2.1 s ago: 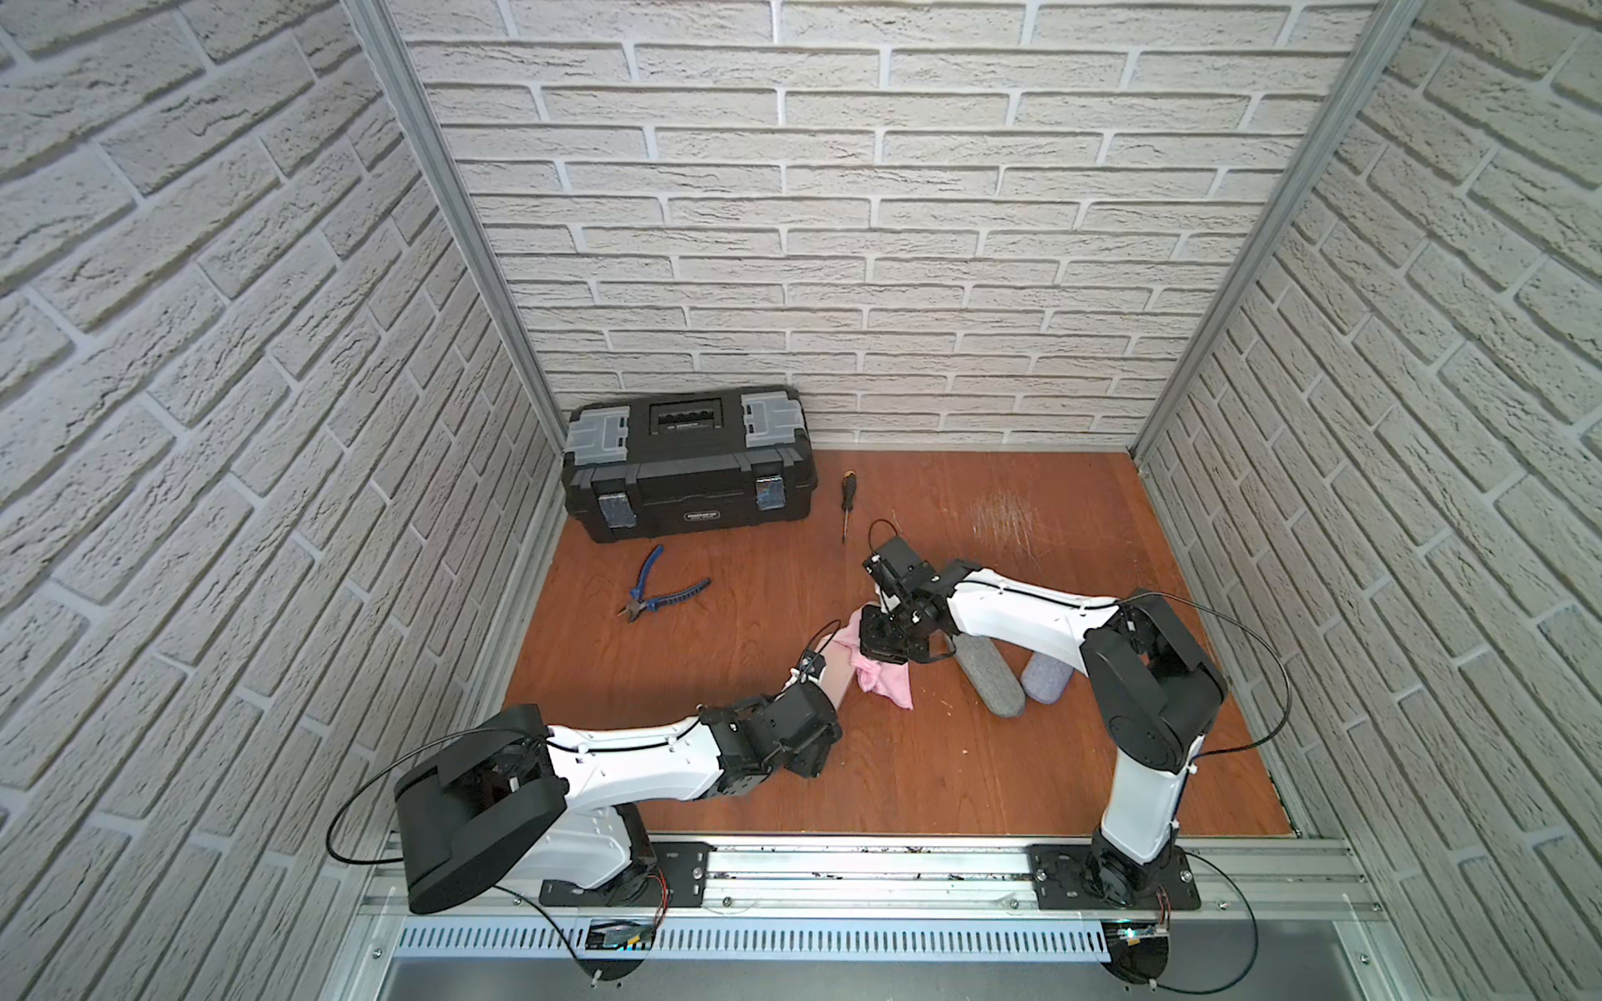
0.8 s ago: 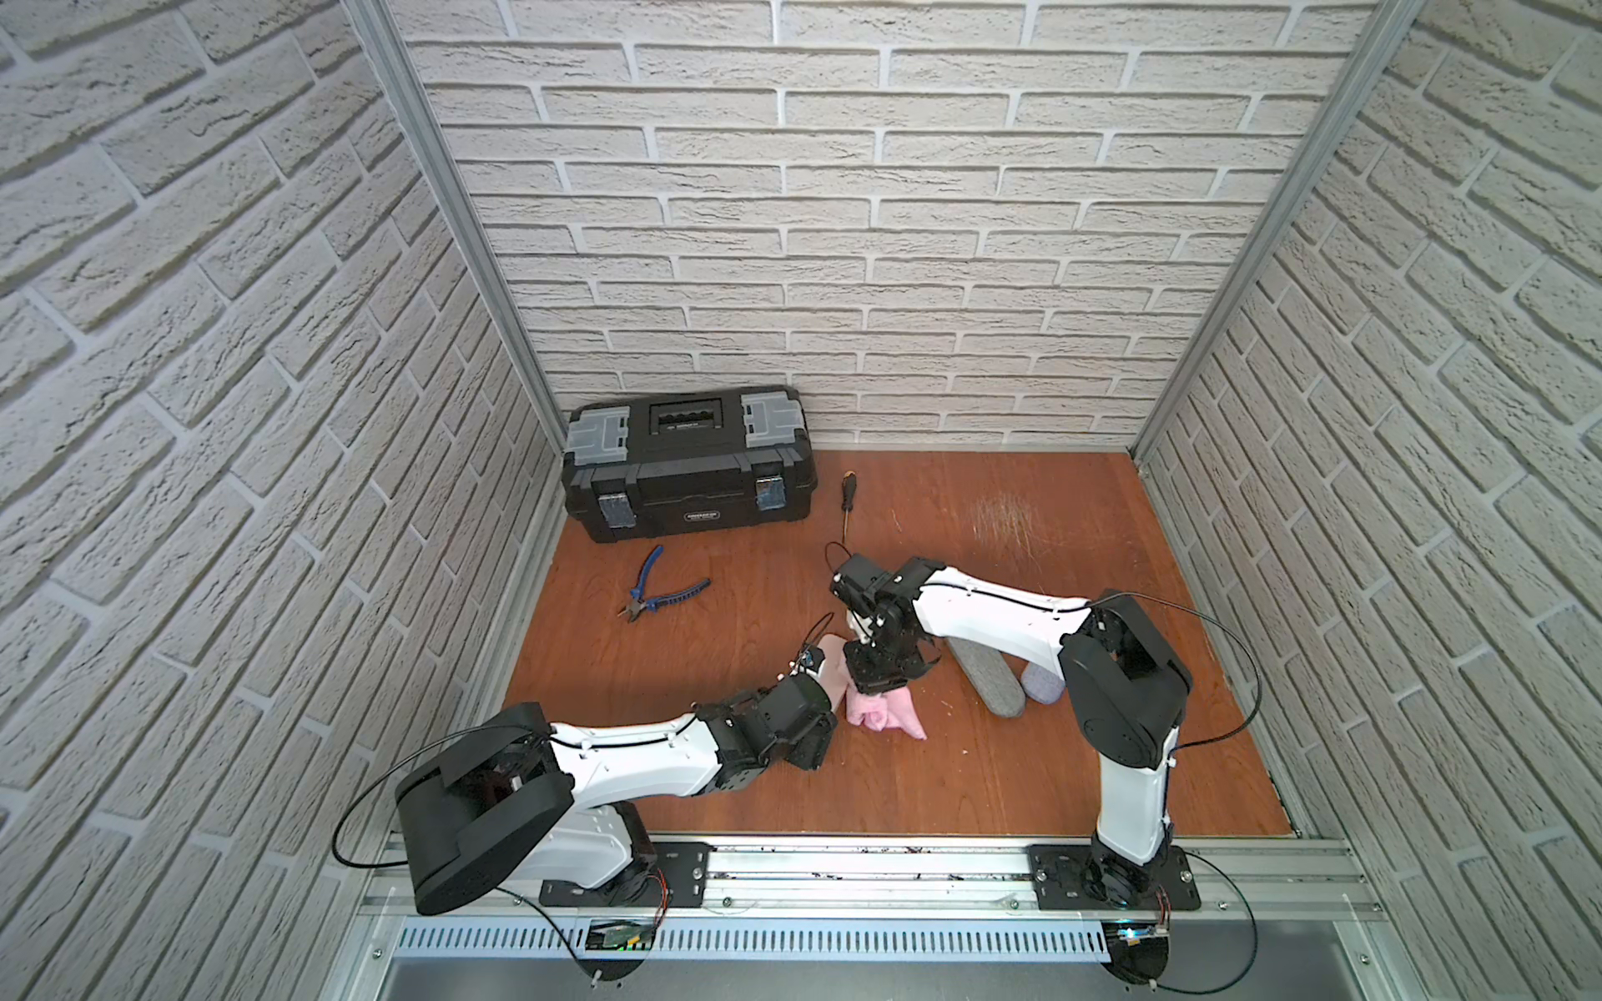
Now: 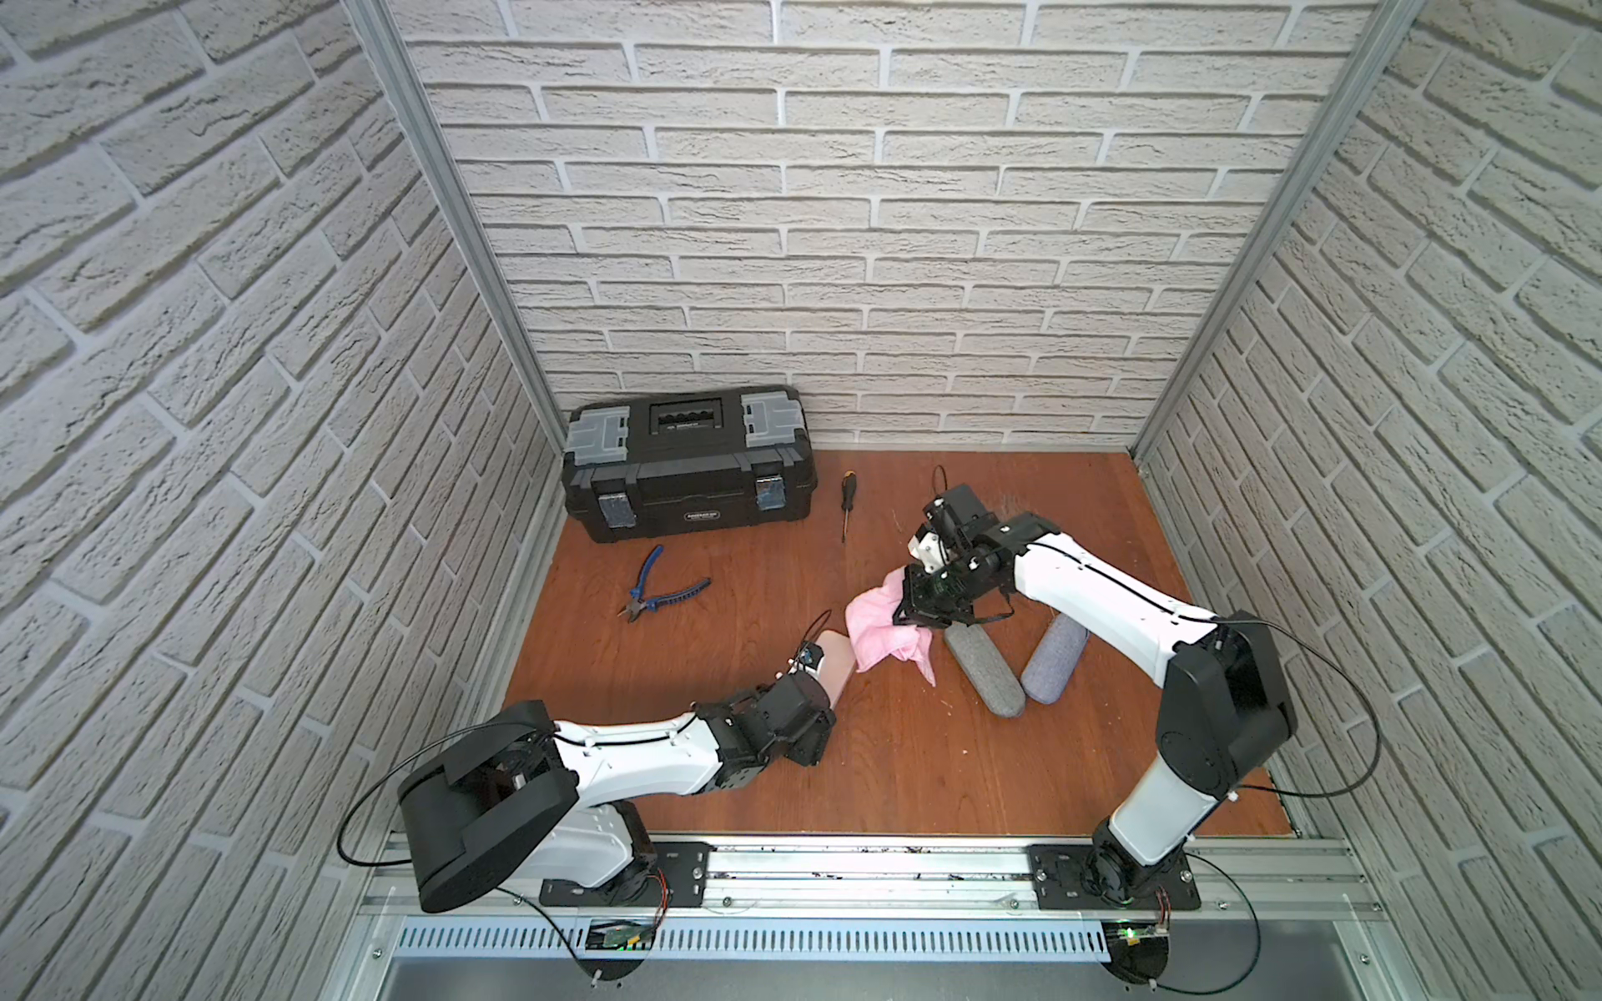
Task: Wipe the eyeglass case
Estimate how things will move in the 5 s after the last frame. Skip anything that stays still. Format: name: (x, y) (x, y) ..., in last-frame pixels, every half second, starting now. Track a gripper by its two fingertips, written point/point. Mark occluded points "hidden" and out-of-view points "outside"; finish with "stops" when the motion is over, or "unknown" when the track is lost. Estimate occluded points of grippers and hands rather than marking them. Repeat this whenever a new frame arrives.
pink cloth: (889, 628) (860, 634) (865, 631) (910, 624) (891, 657) (864, 693) (914, 628) (879, 673) (851, 628) (854, 679) (824, 726)
pink eyeglass case: (826, 678) (828, 678) (829, 678) (832, 677) (839, 666) (841, 649) (838, 656) (838, 658) (838, 653) (834, 644) (824, 636)
robot's left gripper: (786, 702)/(827, 721) (788, 703)/(828, 722) (789, 704)/(829, 724) (790, 702)/(828, 707) (819, 700)/(849, 695) (826, 680)/(853, 672) (819, 688)/(848, 682) (823, 694)/(851, 687) (826, 683)/(854, 675) (823, 689)/(852, 683) (810, 673)/(840, 664)
robot's right gripper: (895, 623)/(900, 624) (893, 639)/(898, 639) (843, 663)/(848, 664) (927, 596)/(932, 595) (880, 634)/(884, 635) (846, 707)/(851, 708) (912, 621)/(917, 623) (857, 656)/(862, 657) (868, 622)/(872, 623) (871, 632)/(876, 633) (821, 711)/(824, 712)

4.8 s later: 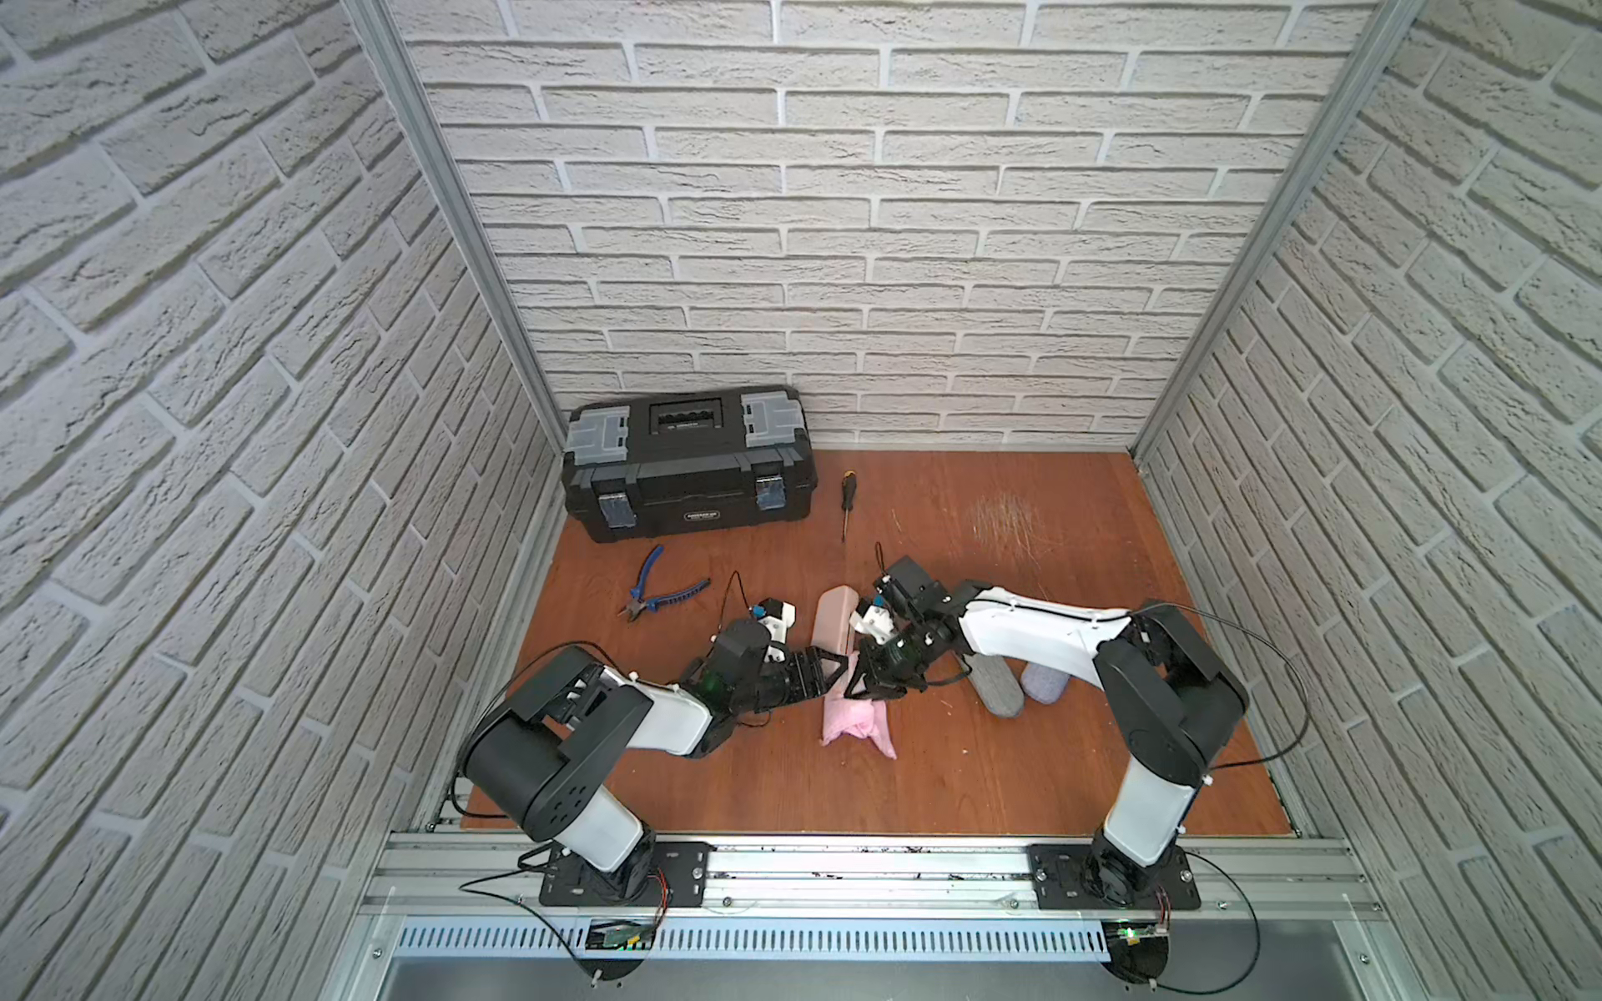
pink cloth: (856, 713) (893, 651) (983, 560) (1018, 555) (1051, 550) (1047, 533) (1022, 529) (1007, 533) (1001, 531) (979, 528) (965, 528)
pink eyeglass case: (831, 638) (861, 644) (906, 653) stops
robot's left gripper: (818, 675)/(847, 667) (802, 671)/(843, 664) (882, 681)/(926, 678) (882, 685)/(942, 681) (873, 675)/(935, 680) (838, 630)/(898, 633) (808, 587)/(866, 593) (953, 507)/(995, 524) (983, 516)/(993, 518) (911, 530)/(951, 527) (856, 536)/(904, 541)
robot's right gripper: (845, 701)/(849, 701) (910, 611)/(914, 613) (997, 548)/(1002, 550) (1010, 541)/(1015, 543) (1025, 534)/(1079, 552) (1040, 486)/(1068, 499) (996, 447)/(1030, 478) (977, 475)/(1001, 505) (975, 475)/(994, 508) (1010, 457)/(1031, 488) (1002, 527)/(1040, 552)

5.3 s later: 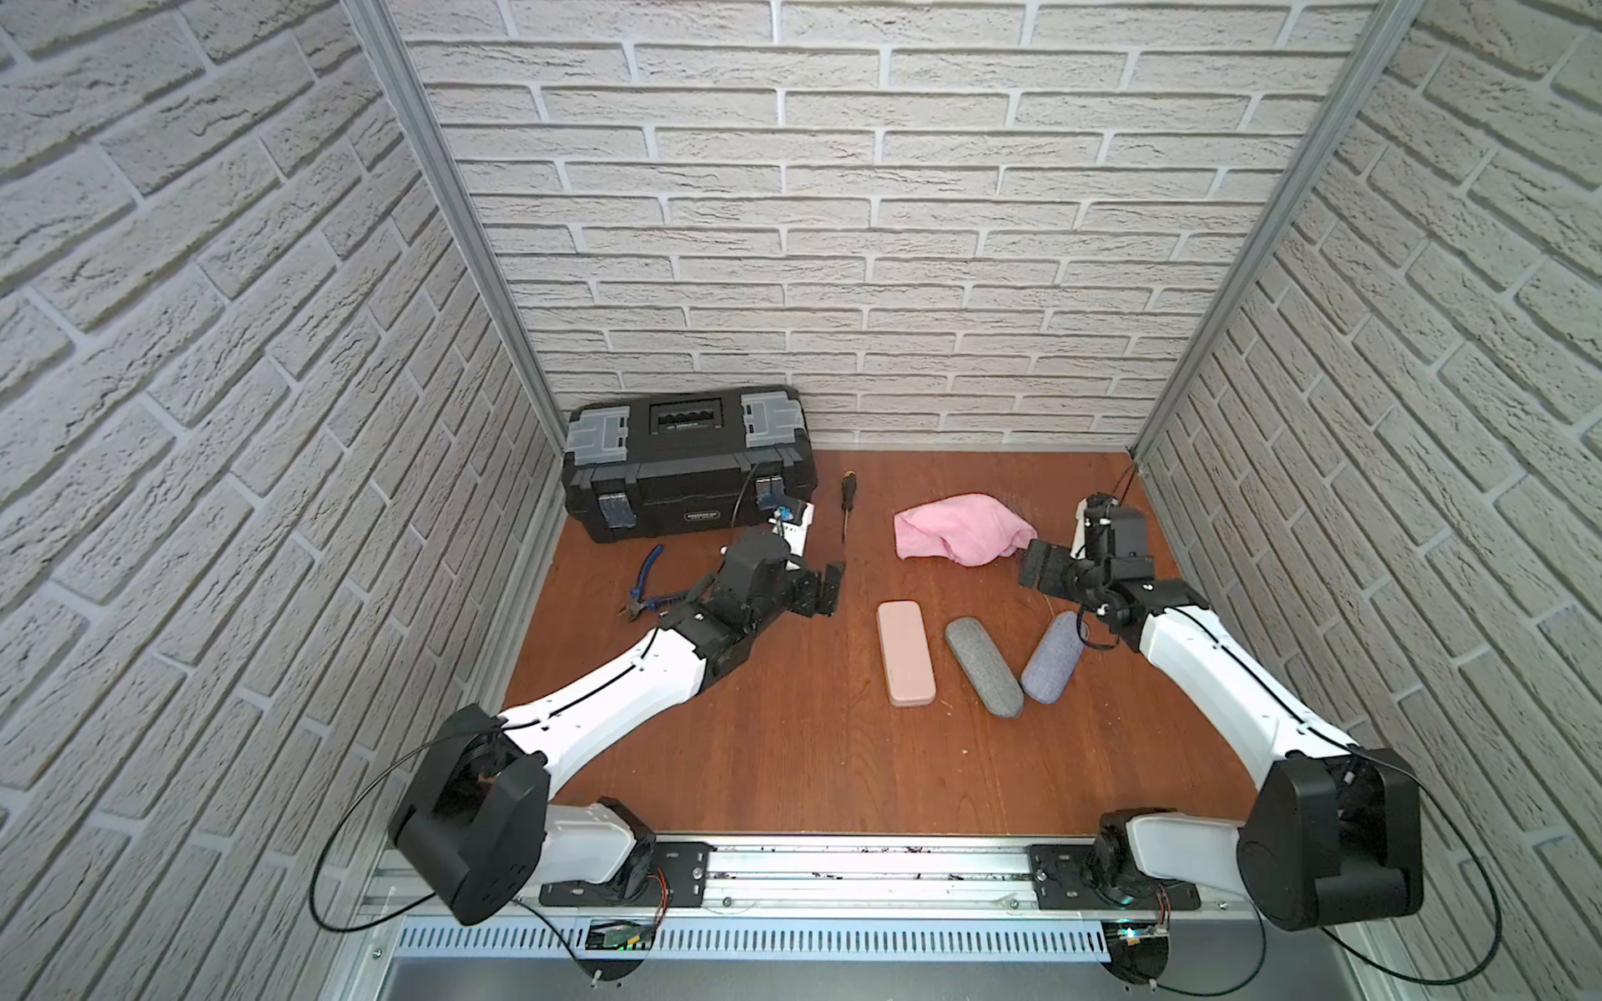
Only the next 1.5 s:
robot's left gripper: (780, 546)/(838, 563) (580, 604)/(647, 591) (607, 590)/(665, 584) (598, 590)/(657, 581)
robot's right gripper: (1026, 558)/(1086, 574) (1045, 584)/(1108, 594) (1031, 584)/(1092, 590) (1030, 580)/(1091, 585)

